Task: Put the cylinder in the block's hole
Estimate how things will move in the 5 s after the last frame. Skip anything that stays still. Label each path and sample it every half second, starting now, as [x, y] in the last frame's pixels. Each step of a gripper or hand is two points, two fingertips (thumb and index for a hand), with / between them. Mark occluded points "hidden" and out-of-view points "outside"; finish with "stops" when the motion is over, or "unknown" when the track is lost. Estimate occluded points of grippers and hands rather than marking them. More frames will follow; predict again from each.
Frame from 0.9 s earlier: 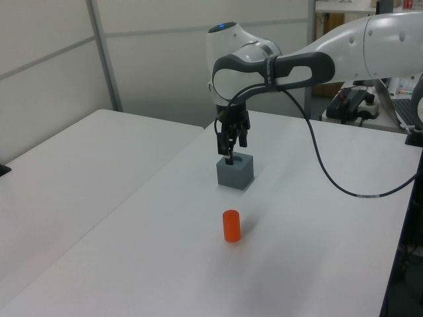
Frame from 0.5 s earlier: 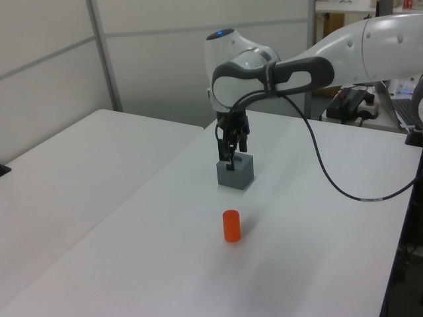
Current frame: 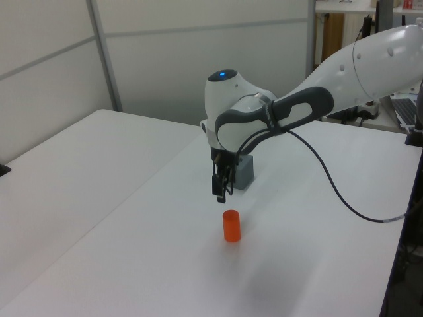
orange cylinder: [231, 226] [231, 226] [236, 227] [239, 227] [244, 228] [254, 229] [270, 231] [290, 233] [313, 236] [342, 240] [370, 243]
gripper: [232, 182]/[222, 201] [234, 201]/[226, 221] [234, 215]/[229, 231] [234, 216]/[230, 231] [242, 206]/[237, 229] [245, 204]/[241, 226] [241, 165]/[231, 185] [243, 152]/[231, 171] [243, 152]/[231, 171] [240, 155]/[227, 173] [240, 155]/[227, 173]

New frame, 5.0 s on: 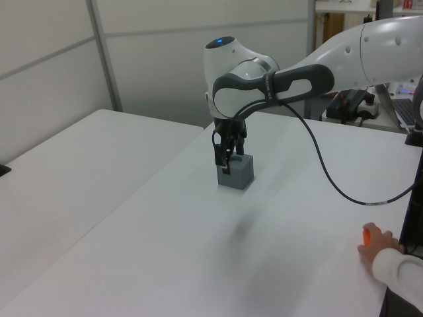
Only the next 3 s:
orange cylinder: [372, 243] [353, 256] [308, 253] [241, 227] [233, 221] stops
human hand: [360, 248]/[366, 226] [345, 264]/[348, 246] [305, 267]/[317, 246] [239, 240]/[249, 224] [248, 263]/[250, 248] outside outside

